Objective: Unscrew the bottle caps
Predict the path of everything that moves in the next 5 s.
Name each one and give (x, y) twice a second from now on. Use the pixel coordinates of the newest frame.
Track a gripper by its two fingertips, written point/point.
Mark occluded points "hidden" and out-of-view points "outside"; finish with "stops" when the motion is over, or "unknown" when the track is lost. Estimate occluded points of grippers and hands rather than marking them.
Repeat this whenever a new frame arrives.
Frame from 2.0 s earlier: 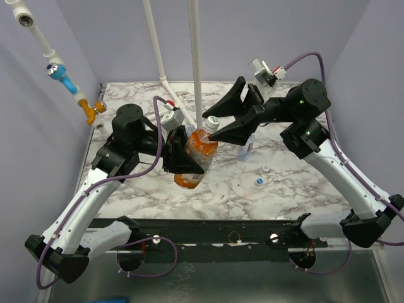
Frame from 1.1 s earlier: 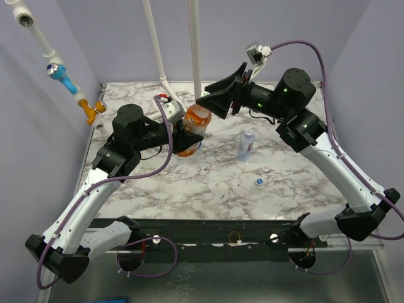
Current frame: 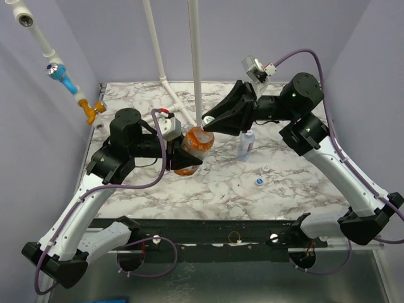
orange-labelled bottle: (194, 150) (194, 155) (193, 158) (193, 157) (193, 156) (193, 155) (193, 153) (193, 152) (195, 153) (203, 157) (211, 162)
white cap with green print: (209, 121) hidden hidden hidden hidden hidden (252, 181) stops
robot's left gripper: (202, 154)/(203, 161) (200, 167)/(200, 173) (198, 164)/(199, 171) (199, 161)/(199, 169) (199, 160)/(199, 167) (200, 159)/(200, 166) (200, 158)/(201, 165) (201, 157)/(201, 164) (202, 156)/(203, 163) (199, 145)/(204, 167) (177, 140)/(191, 162)
robot's right gripper: (204, 124)/(203, 117) (211, 122)/(210, 114) (234, 143)/(238, 141) (248, 175)/(253, 176) (251, 180)/(256, 182) (244, 175)/(258, 181) (227, 143)/(241, 137) (217, 134)/(218, 113) (205, 144)/(201, 124) (200, 128)/(201, 122) (206, 140)/(210, 135)

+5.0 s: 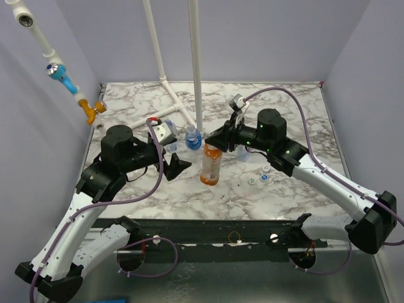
robot's left gripper: (178, 140)/(192, 162) (163, 141)/(182, 157) (159, 139)/(180, 151) (163, 141)/(182, 153) (164, 141)/(182, 154) (164, 142)/(183, 153) (164, 141)/(183, 152) (165, 140)/(183, 152) (165, 139)/(183, 151) (167, 139)/(184, 151) (168, 141)/(185, 153)
robot's right gripper: (206, 139)/(210, 135) (205, 143)/(209, 139) (203, 144)/(208, 140) (200, 149)/(204, 144) (197, 154)/(208, 144) (195, 149)/(212, 135) (227, 125)/(250, 120) (236, 132)/(258, 130) (238, 135)/(260, 133) (240, 133)/(256, 132) (239, 133)/(251, 131)

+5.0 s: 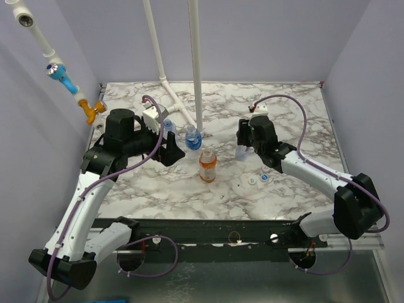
clear bottle with purple and red label: (244, 145) (235, 122) (224, 120) (212, 118) (209, 120) (208, 120) (208, 118) (208, 116) (209, 120) (211, 132) (210, 131)
robot's left gripper: (168, 141)/(185, 153) (177, 135)/(191, 148) (199, 114)/(210, 134) (205, 113)/(216, 137) (207, 117)/(215, 133) (207, 121)/(213, 132) (206, 119)/(212, 130) (207, 117)/(214, 127) (209, 117)/(215, 126) (218, 140)/(217, 151) (215, 134)/(217, 145)
robot's right gripper: (239, 133)/(251, 131) (234, 106)/(247, 103) (220, 99)/(228, 92) (211, 102)/(218, 96) (208, 107)/(214, 102) (208, 106)/(215, 98) (217, 94)/(227, 86) (213, 92)/(220, 88) (212, 91)/(215, 88) (219, 117)/(217, 110) (224, 105)/(228, 81)

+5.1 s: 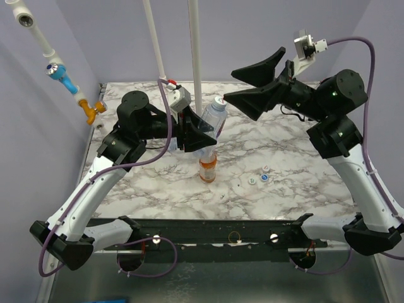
clear bottle with purple and red label: (209, 128) (204, 116) (205, 117) (206, 130) (207, 142) (208, 138) (203, 120) (202, 115) (203, 116) (206, 128) (207, 131)
white cap with red print: (220, 102) hidden hidden hidden (226, 122) (223, 110) hidden hidden (214, 90) (217, 100) (217, 104)
robot's left gripper: (214, 128)/(216, 139) (207, 116)/(213, 127) (207, 119)/(213, 129) (207, 119)/(213, 129) (216, 140)/(215, 151) (214, 142)/(213, 153) (209, 118)/(213, 129) (205, 113)/(210, 124) (205, 115)/(210, 125) (213, 134)/(213, 145) (212, 135)/(212, 145)
robot's right gripper: (224, 94)/(231, 73) (201, 92)/(212, 82) (203, 91)/(210, 85) (205, 92)/(209, 89) (213, 120)/(211, 112) (219, 126)/(214, 98) (211, 88)/(223, 74) (208, 89)/(214, 83) (207, 90)/(211, 87) (211, 116)/(209, 107) (213, 125)/(211, 97)

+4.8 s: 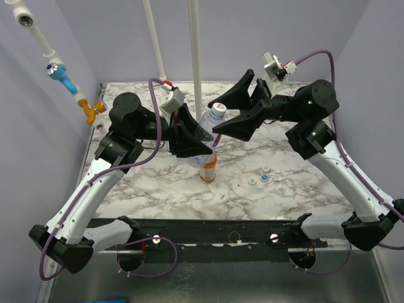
clear bottle with purple and red label: (208, 136) (205, 122) (199, 115) (198, 114) (200, 117) (203, 126) (203, 133) stops
white cap with red print: (219, 109) (214, 95) hidden hidden hidden (217, 101) (231, 100) hidden hidden hidden (234, 166)
robot's left gripper: (213, 138)/(213, 148) (209, 122)/(212, 132) (200, 111)/(206, 121) (200, 111)/(206, 121) (201, 113)/(207, 122) (209, 127)/(211, 138) (208, 135)/(209, 146) (204, 131)/(207, 142) stops
robot's right gripper: (213, 128)/(208, 105) (213, 92)/(222, 72) (200, 89)/(210, 80) (200, 89)/(206, 84) (201, 86)/(205, 83) (211, 103)/(212, 96) (225, 101)/(229, 95) (240, 146)/(246, 145) (241, 159)/(246, 159) (234, 160)/(251, 161) (232, 104)/(250, 95)

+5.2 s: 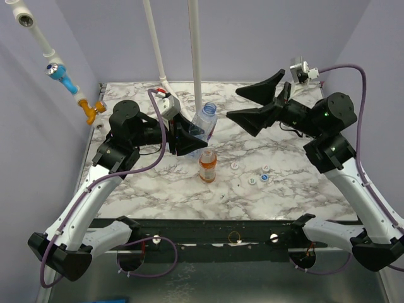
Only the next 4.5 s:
clear bottle with purple and red label: (202, 130) (202, 129) (202, 129) (218, 125) (229, 132) (230, 147) (230, 145) stops
robot's left gripper: (205, 132)/(208, 142) (205, 132)/(208, 142) (206, 132)/(209, 142) (198, 127)/(206, 148) (167, 122)/(186, 132) (135, 132)/(157, 134) (131, 137)/(153, 137) (131, 136)/(153, 136) (131, 134)/(153, 133) (131, 132)/(153, 132)
robot's right gripper: (228, 111)/(236, 90) (208, 119)/(209, 100) (202, 113)/(202, 106) (211, 100)/(215, 94) (228, 123)/(234, 120) (225, 127)/(231, 124) (228, 125)/(234, 123) (226, 128)/(239, 125) (224, 128)/(245, 123) (226, 118)/(248, 114)

